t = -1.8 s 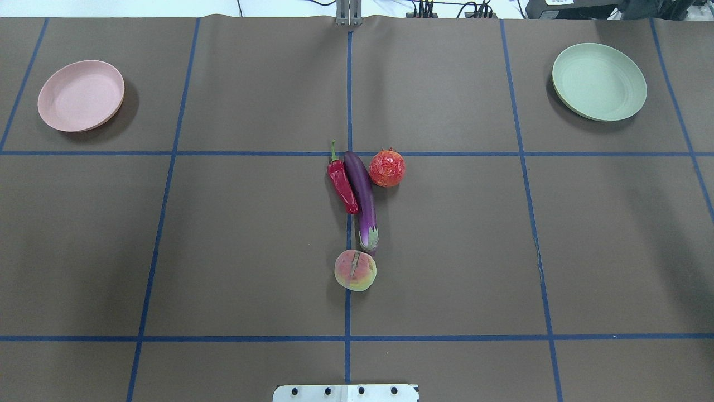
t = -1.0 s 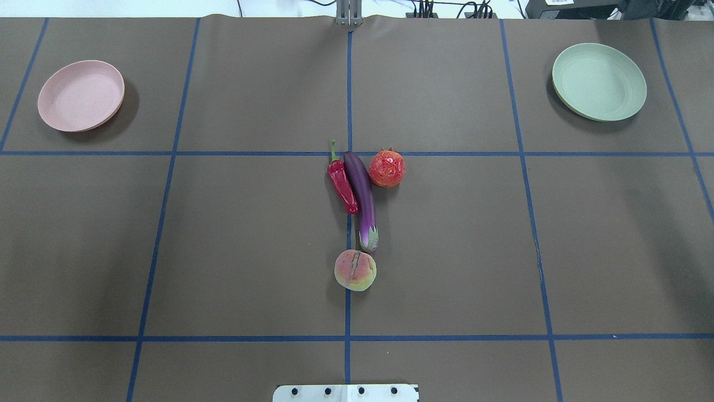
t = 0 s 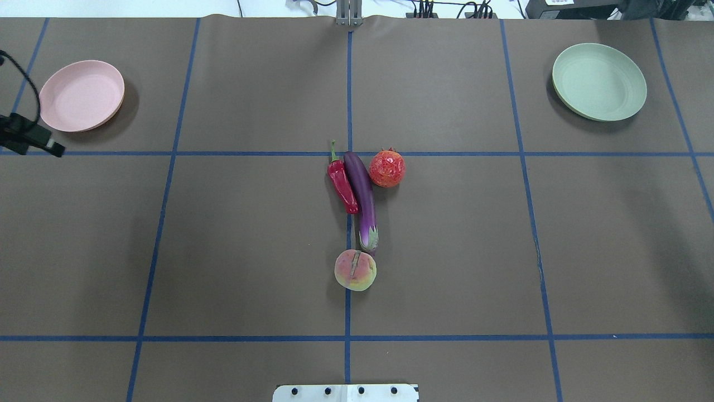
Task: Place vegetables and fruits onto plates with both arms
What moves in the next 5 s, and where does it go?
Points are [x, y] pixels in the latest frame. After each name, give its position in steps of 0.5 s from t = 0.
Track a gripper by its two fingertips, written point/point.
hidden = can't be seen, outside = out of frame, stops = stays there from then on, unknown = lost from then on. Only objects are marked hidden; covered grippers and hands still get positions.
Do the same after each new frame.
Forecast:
purple eggplant: [363, 200] [363, 200] [363, 200] [363, 200] [363, 200] [363, 200] [363, 200] [362, 200] [360, 199] [327, 161] [272, 102]
robot's left gripper: [27, 151]/[61, 153] [165, 172]/[202, 171] [267, 206]/[308, 205] [320, 233]/[363, 236] [330, 239]/[373, 242] [332, 245]/[375, 248] [336, 233]/[377, 236] [345, 229]/[384, 229] [357, 230]/[373, 230] [357, 195]/[373, 193] [286, 128]/[302, 123]

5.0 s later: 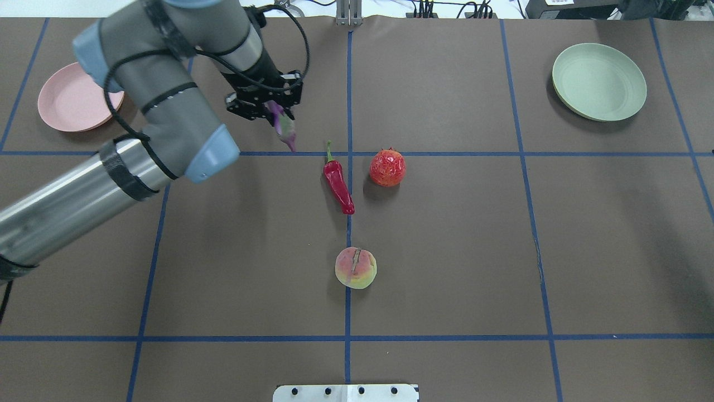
purple eggplant: [268, 98] [185, 93] [102, 88] [73, 85] [73, 84] [73, 83] [77, 82] hidden hidden [78, 82] [78, 82]
red pomegranate: [387, 169] [387, 169] [387, 169] [387, 169] [387, 169] [387, 169] [387, 169] [388, 169] [388, 170] [404, 148] [514, 81]
robot's left gripper: [279, 126]/[294, 121] [156, 108]/[171, 106] [81, 110]/[96, 110] [53, 104]/[71, 104] [39, 85]/[81, 84] [60, 79]/[102, 73] [110, 97]/[150, 86] [133, 109]/[172, 96] [173, 126]/[211, 112] [264, 164]/[301, 146] [325, 197]/[361, 178]
robot's right gripper: outside [657, 170]/[684, 153] [548, 163]/[576, 147] [479, 150]/[514, 139] [408, 159]/[448, 160] [377, 157]/[416, 166] [377, 155]/[414, 165] [371, 155]/[408, 166] [372, 162]/[408, 172] [387, 141]/[417, 151] [496, 74]/[526, 84]

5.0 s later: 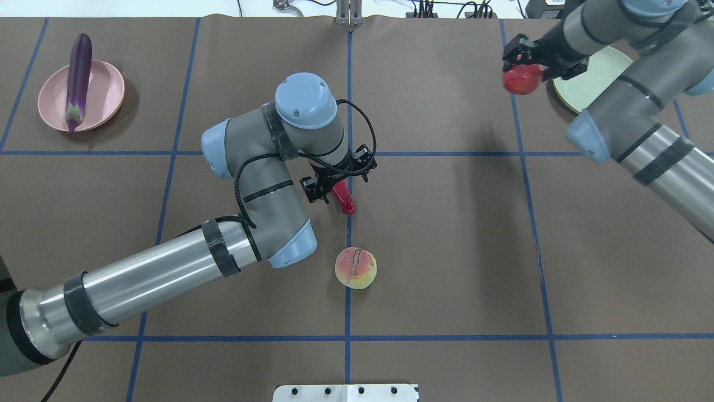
red chili pepper: [338, 183] [339, 172] [318, 153] [254, 117] [166, 99] [103, 87] stops
red pomegranate: [522, 76] [587, 72] [630, 75] [627, 91] [632, 88] stops
robot's left gripper: [327, 199]/[362, 180] [338, 204]/[360, 192] [332, 164]/[342, 158] [254, 134]/[264, 129] [148, 120]/[159, 116] [89, 102]/[100, 101] [85, 85]/[99, 84] [77, 69]/[120, 65] [87, 66]/[130, 59] [66, 87]/[111, 79] [24, 125]/[72, 116]
robot's right gripper: [504, 70]/[535, 80] [600, 50]/[634, 55] [609, 74]/[643, 78] [591, 75]/[632, 79] [512, 96]/[549, 109] [415, 177]/[453, 194] [372, 250]/[415, 263] [352, 261]/[394, 275] [338, 255]/[378, 272] stops

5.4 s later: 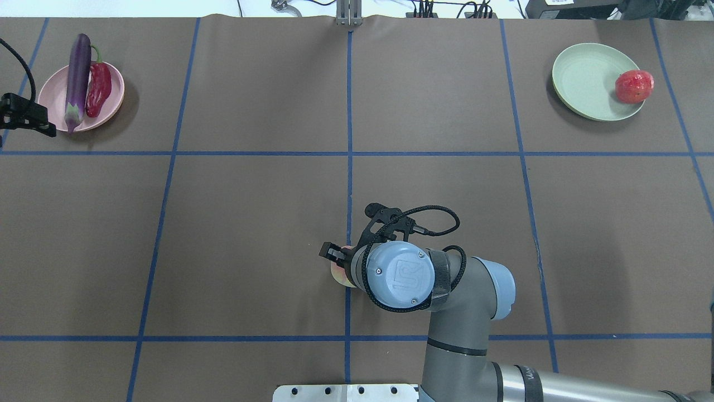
pink-yellow peach: [351, 267] [362, 247] [454, 143] [558, 87] [592, 85] [600, 86] [602, 89] stops
robot's left gripper: [3, 141]/[53, 132] outside/[42, 134] outside/[31, 140] outside/[19, 143] outside/[21, 139] outside/[22, 137] outside/[10, 141] outside outside outside outside
robot's right gripper: [333, 256]/[370, 272] [347, 236]/[381, 251] [434, 136]/[470, 146] [537, 81]/[573, 88] [575, 80]/[610, 87] [586, 75]/[622, 83] [585, 69]/[624, 80] [650, 106]/[689, 116] [704, 141]/outside outside outside

